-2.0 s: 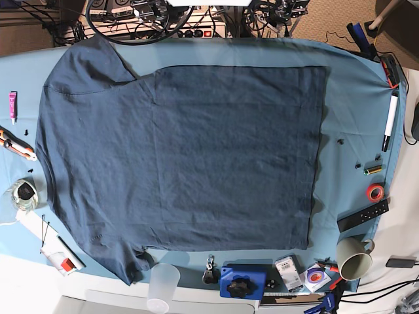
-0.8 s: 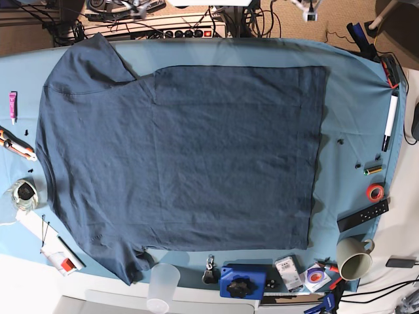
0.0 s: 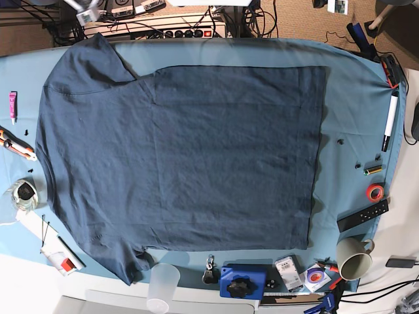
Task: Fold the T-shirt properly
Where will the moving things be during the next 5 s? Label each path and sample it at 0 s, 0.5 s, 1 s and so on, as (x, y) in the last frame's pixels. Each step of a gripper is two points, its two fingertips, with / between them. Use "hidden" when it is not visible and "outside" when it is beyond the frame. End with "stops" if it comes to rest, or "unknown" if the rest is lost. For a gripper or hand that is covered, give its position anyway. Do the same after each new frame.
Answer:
robot's left gripper: (316, 8)/(315, 8) (315, 35)/(314, 34) (316, 36)/(315, 36) (316, 36)/(315, 35) (316, 38)/(315, 38) (316, 62)/(316, 61) (320, 88)/(319, 88) (340, 92)/(339, 93) (323, 81)/(318, 81) (305, 83)/(300, 83) (306, 87)/(305, 87)
robot's right gripper: outside (64, 37)/(63, 37) (60, 44)/(42, 48) (64, 54)/(51, 53) (70, 64)/(62, 60) (89, 64)/(82, 60) (90, 62)/(83, 59) (88, 60)/(81, 57) (88, 59)/(82, 56) (88, 59)/(82, 56) (87, 53)/(87, 52)

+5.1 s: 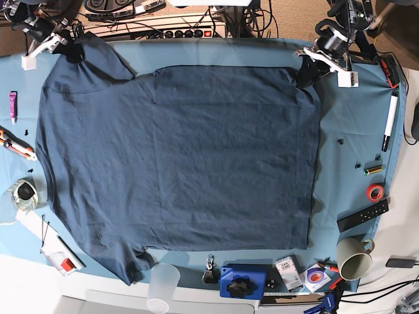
dark blue T-shirt: (175, 158) (173, 146) (177, 125) (177, 131) (176, 139) (177, 149) (175, 154) (175, 156) stops
robot's left gripper: (305, 86)/(305, 86) (317, 66)/(316, 66) (335, 38)/(335, 38) (340, 61)/(340, 61) (335, 96)/(335, 96) (326, 135)/(325, 135) (307, 154)/(306, 154) (307, 154)/(307, 154) (309, 159)/(309, 159) (309, 162)/(309, 162) (316, 171)/(305, 169)
robot's right gripper: (84, 52)/(84, 52) (75, 38)/(74, 38) (57, 28)/(57, 27) (56, 46)/(55, 46) (55, 82)/(55, 82) (63, 118)/(62, 118) (60, 120)/(60, 120) (68, 135)/(67, 135) (75, 148)/(75, 148) (74, 150)/(74, 150) (76, 152)/(69, 151)

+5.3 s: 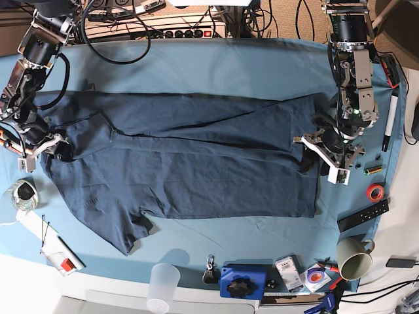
dark blue T-shirt: (173, 159) (173, 159) (173, 159) (173, 159) (173, 159) (173, 159) (173, 159) (173, 159) (173, 159) (174, 160) (183, 149)
robot's left gripper: (321, 176)/(303, 173) (330, 175)/(308, 173) (331, 187)/(306, 184) (326, 171)/(302, 168) (327, 143)/(302, 141) (313, 133)/(294, 132) (305, 129)/(287, 127) (303, 128)/(285, 126) (303, 127)/(285, 125) (296, 124)/(294, 123) (298, 110)/(297, 110)
robot's right gripper: (73, 153)/(64, 152) (70, 159)/(61, 157) (70, 159)/(61, 158) (70, 159)/(61, 158) (70, 154)/(62, 153) (43, 144)/(37, 140) (45, 122)/(40, 117) (29, 112)/(23, 108) (57, 102)/(50, 99) (59, 105)/(58, 105) (60, 103)/(59, 103)

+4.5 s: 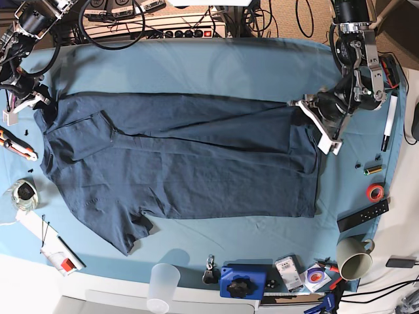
dark blue T-shirt: (174, 160) (183, 149) (193, 138) (201, 129) (203, 128) (204, 127) stops
robot's left gripper: (296, 124)/(294, 123) (298, 110)/(297, 110) (326, 92)/(325, 92) (339, 77)/(338, 77) (341, 75)/(340, 75) (350, 82)/(334, 80) (358, 119)/(339, 114) (353, 118)/(334, 113) stops
robot's right gripper: (59, 105)/(58, 105) (60, 103)/(59, 103) (64, 84)/(63, 84) (69, 67)/(69, 67) (77, 67)/(76, 67) (70, 73)/(67, 73) (37, 115)/(35, 114) (53, 180)/(48, 180) (91, 192)/(86, 193) (102, 182)/(97, 182) (111, 168)/(110, 168)

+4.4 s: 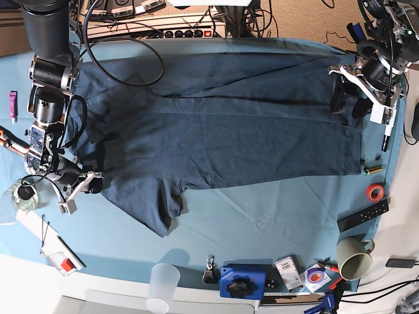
robot's left gripper: (353, 118)/(333, 113) (353, 118)/(333, 113) (353, 118)/(333, 113) (353, 118)/(333, 113) (353, 118)/(334, 113) (353, 118)/(334, 113) (353, 118)/(334, 113) (371, 147)/(351, 143) (360, 156)/(344, 154) (355, 159)/(340, 161) (346, 161)/(345, 162)
robot's right gripper: (102, 183)/(97, 183) (111, 168)/(110, 168) (121, 154)/(121, 154) (108, 134)/(108, 134) (96, 152)/(90, 154) (89, 189)/(81, 189) (130, 189)/(122, 189) (132, 187)/(124, 187) (129, 184)/(121, 184) (125, 182)/(117, 182) (119, 181)/(119, 181)

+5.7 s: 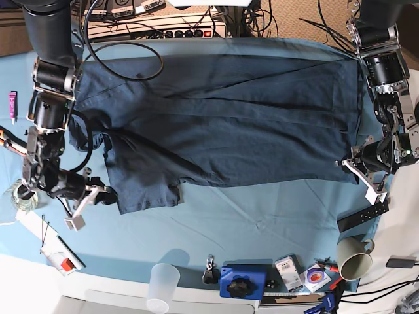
dark blue T-shirt: (209, 125) (209, 125) (209, 125) (209, 125) (209, 125) (208, 125) (208, 123) (209, 115) (209, 107) (209, 100) (209, 96)
robot's left gripper: (344, 171)/(343, 171) (341, 169)/(340, 169) (339, 171)/(338, 171) (339, 171)/(338, 171) (337, 172)/(336, 172) (337, 172)/(336, 172) (331, 170)/(330, 170) (334, 166)/(333, 165) (349, 144)/(348, 144) (353, 130)/(352, 130) (351, 114)/(350, 114)
robot's right gripper: (117, 193)/(117, 193) (97, 183)/(97, 183) (98, 189)/(89, 188) (118, 195)/(108, 193) (136, 193)/(129, 193) (125, 187)/(124, 187) (121, 198)/(120, 198) (104, 175)/(103, 175) (99, 154)/(99, 155) (92, 127)/(91, 127) (78, 108)/(77, 108)

